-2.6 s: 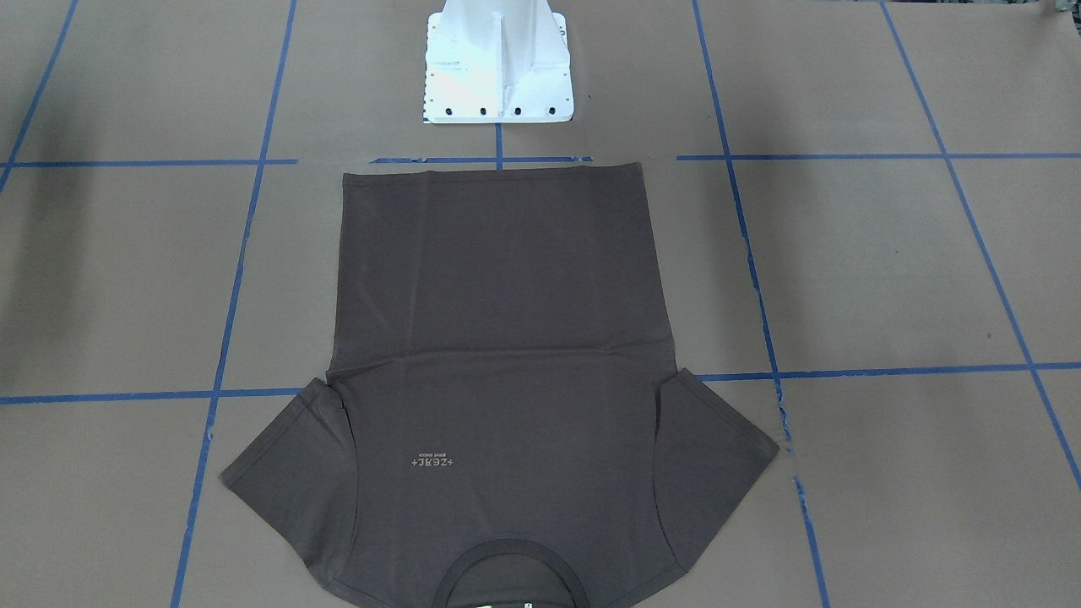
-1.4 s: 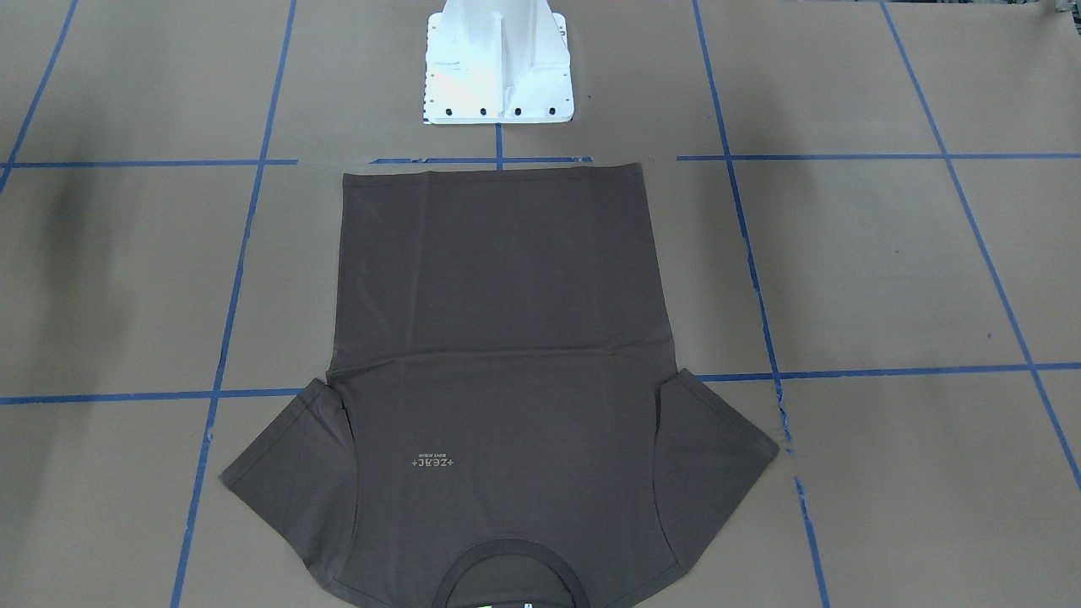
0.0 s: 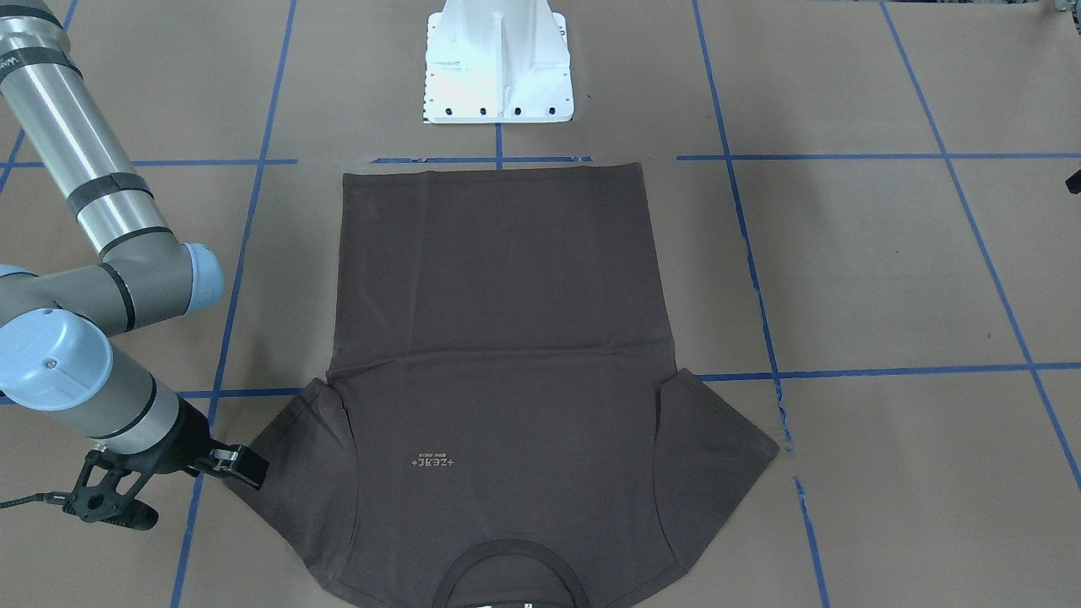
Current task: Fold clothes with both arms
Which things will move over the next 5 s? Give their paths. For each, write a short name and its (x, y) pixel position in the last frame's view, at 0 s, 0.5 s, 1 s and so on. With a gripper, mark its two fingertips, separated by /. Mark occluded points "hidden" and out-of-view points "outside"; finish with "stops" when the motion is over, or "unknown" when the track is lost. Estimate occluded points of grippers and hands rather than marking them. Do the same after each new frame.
dark brown T-shirt: (502, 402) (502, 402) (502, 402) (502, 402) (502, 402) (502, 402) (502, 402) (510, 401) (523, 399) stops
robot's right gripper: (260, 482)/(203, 470) (257, 482)/(208, 471) (238, 480)/(225, 477) (234, 479)/(233, 479) (242, 485)/(217, 477) (243, 486)/(214, 477) (233, 480)/(232, 480) (268, 481)/(266, 481) (369, 468)/(368, 468) (424, 465)/(423, 465) (438, 456)/(412, 447)

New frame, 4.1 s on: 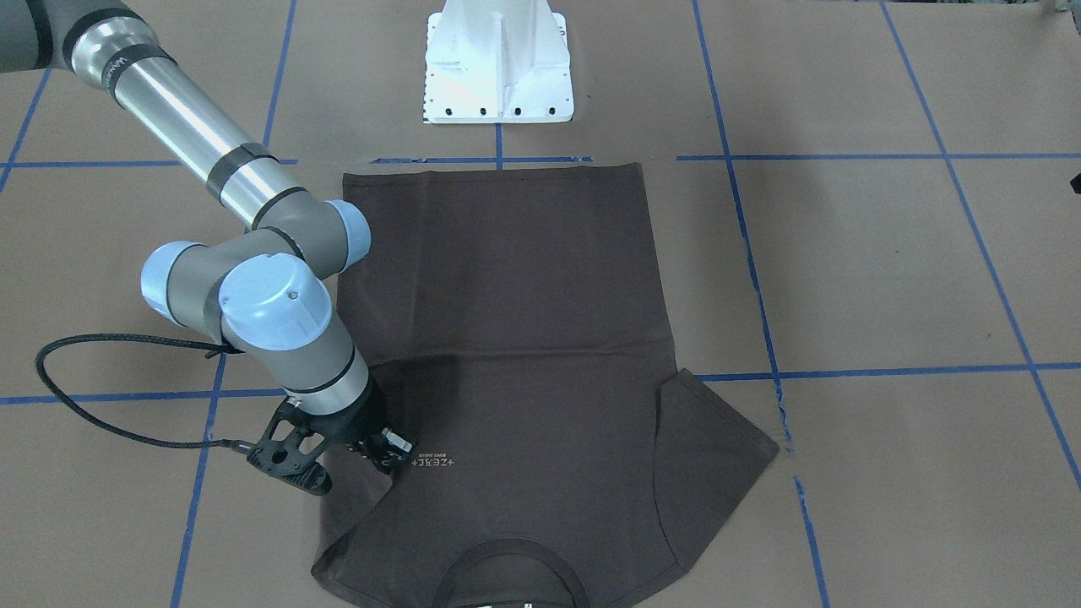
robot's left gripper: outside/(1076, 190) outside/(1075, 186) outside/(1049, 215) (968, 331)/(905, 327) (852, 410)/(795, 417) (798, 436)/(749, 449) (789, 441)/(752, 450) (783, 442)/(752, 450) (780, 443)/(755, 450) (777, 446)/(757, 451) (748, 451)/(748, 451)
robot's right gripper: (387, 467)/(386, 466) (427, 466)/(424, 465) (435, 443)/(399, 433) (378, 375)/(324, 365) (320, 340)/(269, 331) (306, 336)/(255, 326) stops

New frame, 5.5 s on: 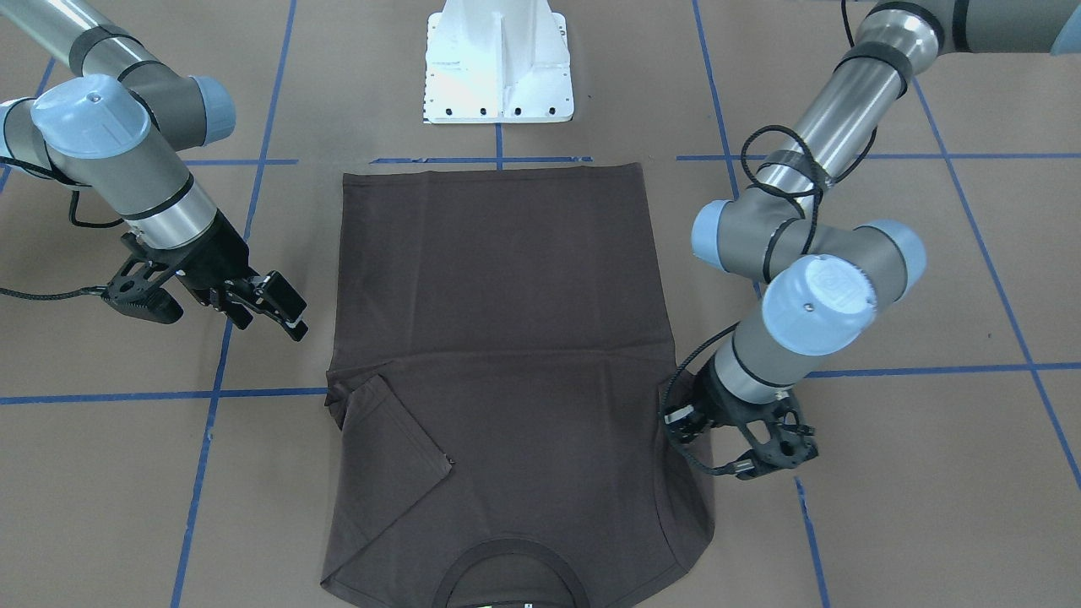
robot's left gripper: (684, 438)/(684, 438) (647, 463)/(647, 463) (613, 451)/(612, 451) (600, 412)/(565, 420) (638, 321)/(583, 326) (683, 259)/(632, 258) (692, 250)/(642, 249) (690, 251)/(641, 250) (691, 252)/(641, 251) (693, 253)/(644, 252) (693, 235)/(647, 237)
robot's right gripper: (301, 336)/(250, 326) (298, 338)/(247, 327) (297, 338)/(247, 327) (301, 339)/(251, 327) (346, 277)/(301, 262) (378, 190)/(336, 175) (369, 177)/(335, 160) (361, 180)/(329, 163) (362, 185)/(334, 170) (354, 187)/(341, 180) (351, 181)/(350, 180)

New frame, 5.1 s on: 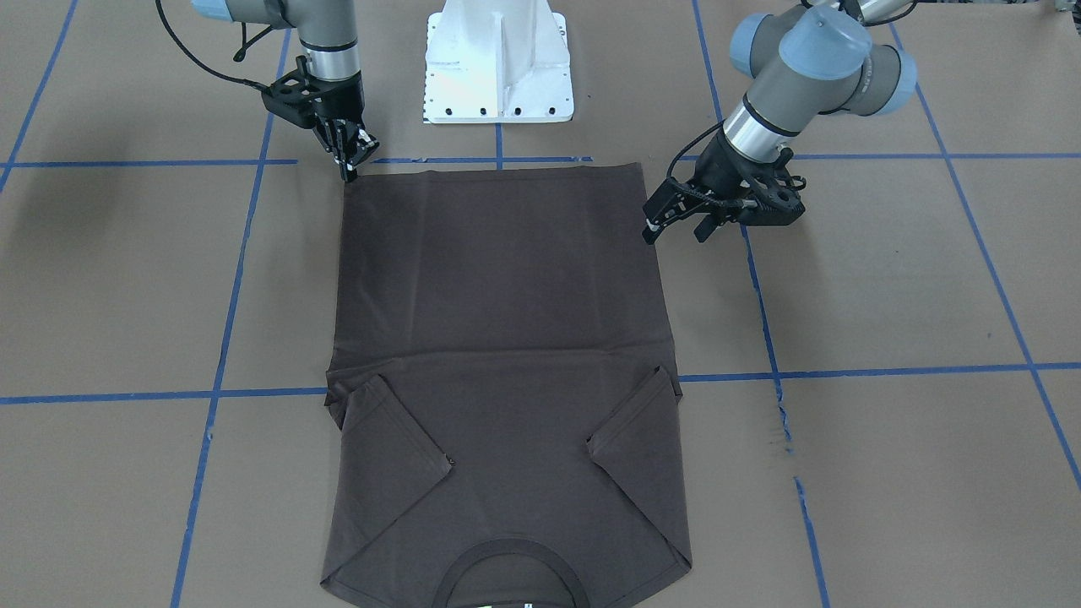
dark brown T-shirt: (505, 392) (505, 392) (505, 392) (505, 392) (505, 390) (508, 376) (511, 356) (516, 325) (522, 356) (528, 386) (533, 397)
robot's left gripper: (691, 227)/(647, 230) (671, 169)/(634, 179) (647, 156)/(613, 168) (645, 161)/(617, 171) (634, 168)/(633, 168) (631, 146)/(631, 146) (624, 100)/(624, 100) (618, 83)/(618, 83) (639, 172)/(638, 172) (680, 295)/(680, 295) (720, 366)/(720, 366)
robot's right gripper: (351, 180)/(351, 179) (355, 177)/(355, 176) (354, 178)/(353, 177) (353, 179)/(352, 178) (352, 179)/(352, 179) (355, 173)/(354, 172) (348, 135)/(347, 135) (344, 115)/(343, 115) (359, 207)/(358, 206) (355, 331)/(354, 330) (355, 425)/(354, 424)

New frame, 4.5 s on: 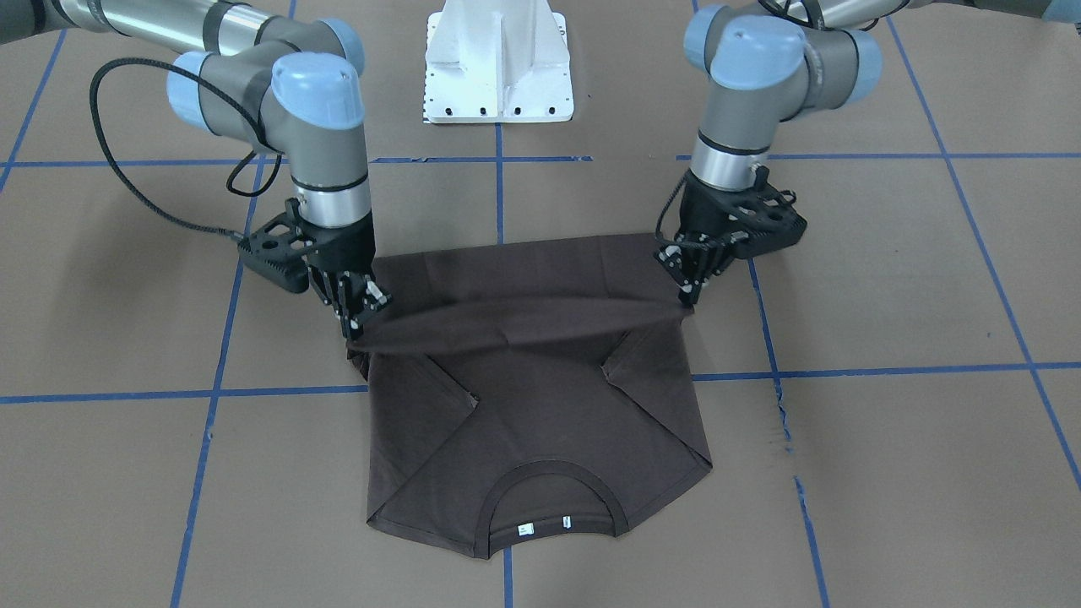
dark brown T-shirt: (529, 387) (533, 397) (537, 407) (537, 408) (537, 410) (537, 410) (536, 410) (535, 408) (531, 403) (489, 323) (446, 244)
robot's left gripper: (683, 298)/(682, 299) (720, 368)/(720, 368) (732, 420)/(732, 420) (734, 427)/(729, 429) (724, 406)/(704, 412) (718, 375)/(697, 380) (718, 365)/(696, 370) (722, 364)/(700, 369) (727, 364)/(705, 369) (721, 359)/(700, 363) (698, 329)/(674, 332)
robot's right gripper: (355, 334)/(354, 334) (354, 428)/(353, 427) (352, 467)/(351, 467) (363, 476)/(359, 473) (380, 425)/(349, 401) (379, 344)/(348, 321) (379, 321)/(351, 297) (371, 315)/(352, 299) (362, 282)/(362, 282) (370, 111)/(369, 111) (378, 51)/(369, 48)

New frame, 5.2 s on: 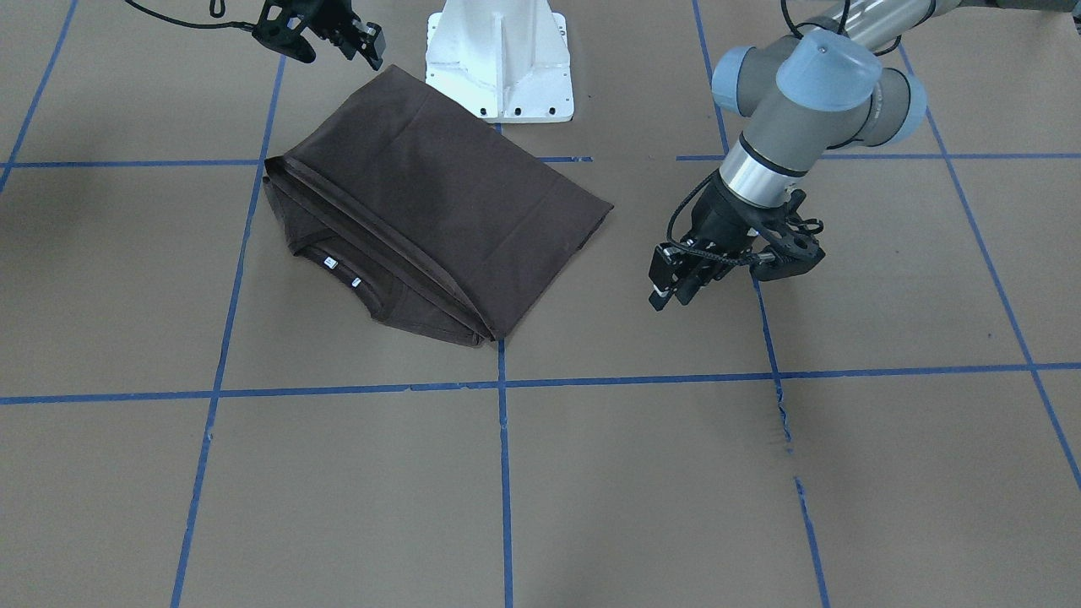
dark brown T-shirt: (429, 211) (429, 211) (429, 211) (433, 213) (450, 221) (466, 229) (483, 244) (502, 280) (521, 317) (535, 345) (535, 345)
robot's left gripper: (679, 303)/(655, 308) (636, 211)/(600, 218) (618, 185)/(574, 195) (615, 195)/(577, 205) (607, 208)/(586, 214) (616, 227)/(615, 227) (657, 283)/(655, 283) (652, 448)/(649, 449) (653, 431)/(624, 437) (665, 380)/(634, 385) (666, 378)/(635, 383)
robot's right gripper: (378, 69)/(352, 59) (373, 110)/(332, 91) (366, 140)/(325, 122) (366, 142)/(325, 125) (367, 143)/(326, 127) (372, 141)/(331, 125) (399, 132)/(359, 119) (403, 134)/(363, 123) (406, 161)/(366, 151) (462, 192)/(421, 185) (472, 196)/(420, 191)

